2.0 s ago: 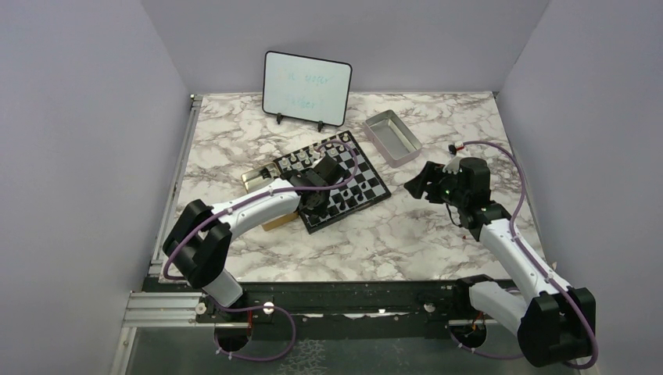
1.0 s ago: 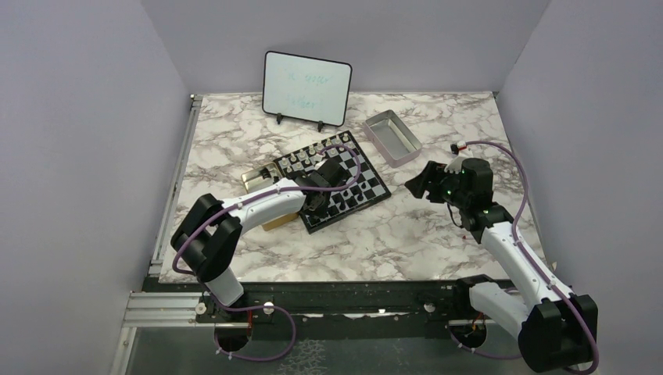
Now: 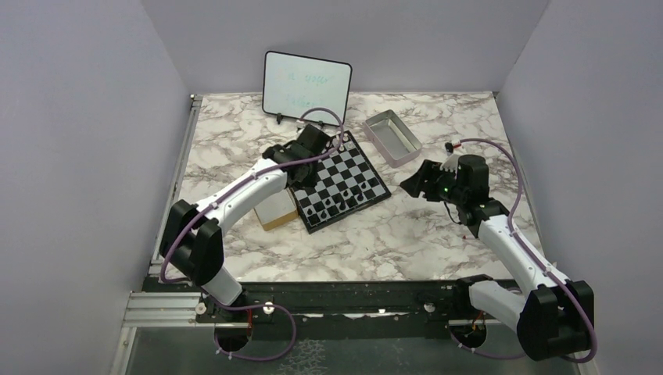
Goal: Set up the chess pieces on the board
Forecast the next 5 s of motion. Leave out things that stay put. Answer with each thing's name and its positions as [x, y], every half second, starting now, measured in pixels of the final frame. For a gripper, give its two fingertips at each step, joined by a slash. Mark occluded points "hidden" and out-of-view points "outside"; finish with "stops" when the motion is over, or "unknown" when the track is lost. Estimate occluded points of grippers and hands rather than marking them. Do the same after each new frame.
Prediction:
robot's left gripper: [298, 180]/[307, 181] [262, 170]/[268, 169] [268, 173]/[272, 173] [273, 180]/[278, 180] [273, 182]/[277, 181] [271, 191]/[275, 190] [265, 193]/[272, 192] [265, 190]/[273, 189] [268, 188]/[271, 188] [266, 180]/[270, 180] [278, 166]/[282, 165]
robot's right gripper: [402, 183]/[418, 185] [400, 180]/[416, 183] [400, 181]/[414, 183] [400, 180]/[415, 182] [400, 179]/[415, 181] [399, 179]/[414, 181] [399, 180]/[413, 181] [398, 181]/[413, 183] [396, 184]/[410, 186] [364, 187]/[378, 185] [322, 188]/[333, 172]

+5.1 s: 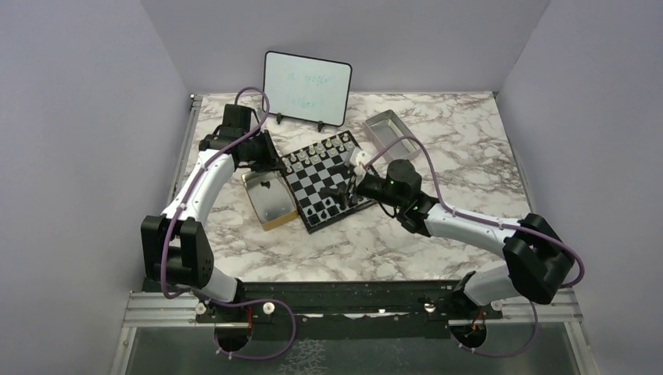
black chess piece: [284, 172] [291, 192] [292, 200] [292, 200] [292, 200] [292, 200] hidden hidden hidden hidden hidden
robot's left gripper: [281, 167]/[284, 165] [287, 184]/[290, 182] [289, 193]/[292, 192] [289, 195]/[291, 193] [288, 196]/[291, 195] [288, 197]/[291, 196] [284, 190]/[294, 186] [272, 151]/[285, 149] [274, 177]/[288, 175] stops
robot's right gripper: [320, 190]/[328, 171] [303, 204]/[301, 192] [293, 206]/[288, 197] [292, 208]/[286, 202] [290, 208]/[285, 204] [288, 209]/[284, 206] [290, 211]/[290, 210] [307, 190]/[307, 189] [357, 167]/[357, 167] [385, 175]/[385, 174] [385, 183]/[386, 183]

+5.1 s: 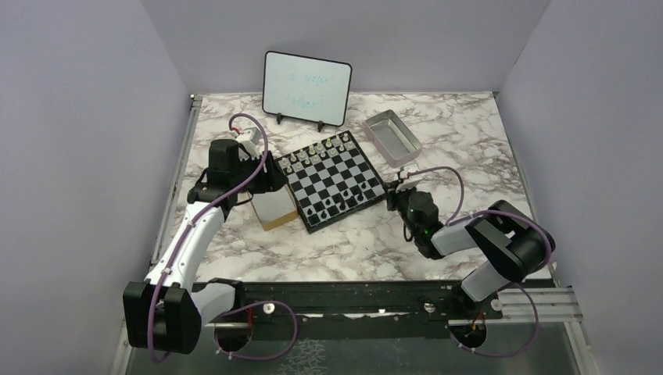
robot's left gripper: [273, 179]/[288, 178] [273, 179]/[288, 179] [274, 180]/[289, 179] [274, 180]/[289, 179] [273, 180]/[290, 179] [273, 180]/[290, 179] [273, 180]/[290, 179] [273, 180]/[290, 179] [272, 180]/[289, 179] [260, 180]/[277, 178] [256, 176]/[261, 174]
robot's right gripper: [385, 183]/[385, 182] [380, 185]/[382, 185] [377, 185]/[379, 185] [372, 186]/[374, 185] [370, 188]/[371, 187] [368, 189]/[370, 188] [367, 191]/[370, 190] [365, 193]/[371, 190] [366, 185]/[375, 180] [369, 172]/[381, 163] [372, 172]/[384, 163]

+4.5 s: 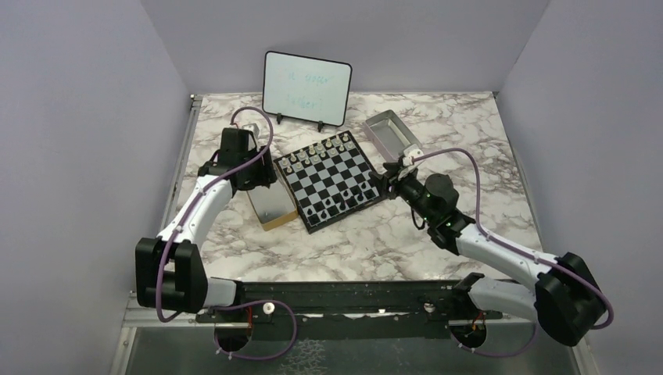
robot's left gripper: [259, 180]/[276, 177] [256, 175]/[262, 173] [261, 176]/[266, 173] [262, 179]/[266, 175] [264, 181]/[268, 177] [263, 184]/[268, 179] [264, 186]/[269, 181] [266, 185]/[268, 182] [269, 179]/[271, 177] [285, 172]/[288, 172] [309, 184]/[312, 186]
robot's right gripper: [369, 172]/[382, 164] [372, 172]/[384, 163] [373, 175]/[386, 166] [374, 175]/[386, 166] [374, 174]/[387, 166] [375, 174]/[388, 165] [376, 173]/[389, 165] [376, 173]/[390, 166] [377, 171]/[390, 165] [362, 154]/[373, 150] [345, 155]/[354, 151]

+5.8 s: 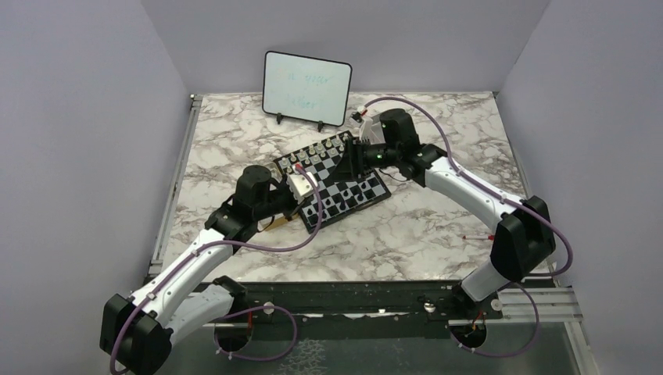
black chess piece: hidden hidden hidden hidden hidden [330, 174] [354, 171] hidden hidden hidden hidden
robot's left gripper: [312, 194]/[314, 197] [314, 196]/[315, 199] [315, 198]/[316, 201] [315, 200]/[317, 204] [314, 198]/[317, 207] [305, 187]/[320, 216] [284, 172]/[312, 186] [269, 183]/[297, 185] stops
robot's right gripper: [327, 180]/[334, 178] [317, 187]/[323, 185] [314, 194]/[317, 193] [311, 196]/[314, 195] [313, 197]/[314, 197] [324, 180]/[326, 179] [360, 167]/[362, 166] [376, 173]/[379, 172] [379, 183]/[382, 183] stops

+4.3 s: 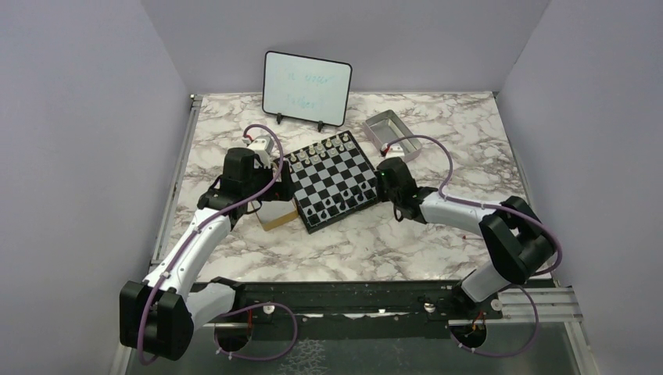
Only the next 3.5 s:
robot's left gripper: [268, 185]/[295, 187] [268, 185]/[295, 187] [268, 185]/[295, 187] [268, 185]/[295, 187] [267, 185]/[295, 187] [267, 184]/[295, 184] [268, 163]/[295, 164] [271, 180]/[296, 182]
robot's right gripper: [378, 186]/[380, 186] [377, 186]/[380, 185] [375, 184]/[379, 183] [376, 184]/[379, 184] [375, 186]/[381, 185] [372, 178]/[389, 176] [380, 171]/[408, 167] [388, 186]/[415, 184]

